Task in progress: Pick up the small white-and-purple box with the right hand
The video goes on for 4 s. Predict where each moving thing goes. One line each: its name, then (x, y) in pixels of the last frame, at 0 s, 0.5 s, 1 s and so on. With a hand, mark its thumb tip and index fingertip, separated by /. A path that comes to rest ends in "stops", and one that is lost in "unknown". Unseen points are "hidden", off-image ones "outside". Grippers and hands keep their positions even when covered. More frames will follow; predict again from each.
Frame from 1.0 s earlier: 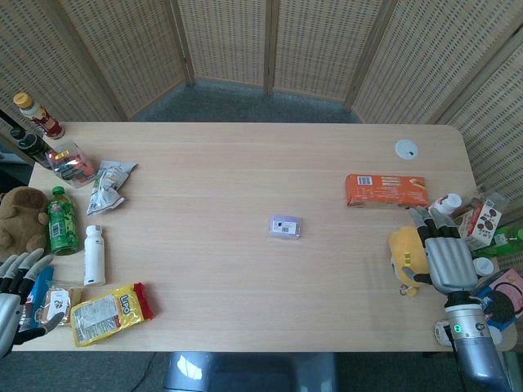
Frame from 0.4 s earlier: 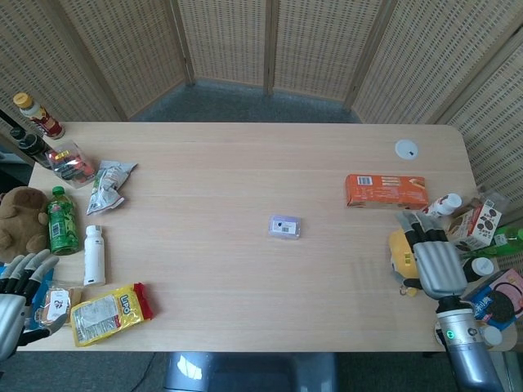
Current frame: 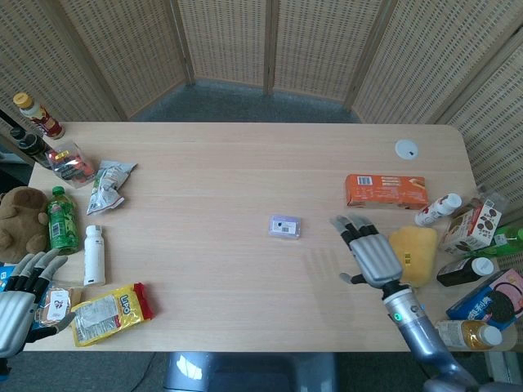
small white-and-purple box: (285, 227) (285, 227) (285, 227) (286, 229) (289, 233) (292, 233) (293, 231) (291, 208) (287, 197)
left robot hand: (74, 314)/(66, 258) (70, 313)/(62, 256) (70, 310)/(62, 255) (67, 311)/(58, 254) (64, 311)/(54, 255) (64, 311)/(53, 255) (66, 311)/(56, 255) stops
right robot hand: (341, 275)/(332, 220) (292, 264)/(278, 213) (278, 254)/(265, 206) (277, 246)/(267, 200) (280, 245)/(272, 200) (282, 244)/(275, 203) (282, 242)/(275, 205) (279, 222)/(272, 180) (275, 212)/(266, 167)

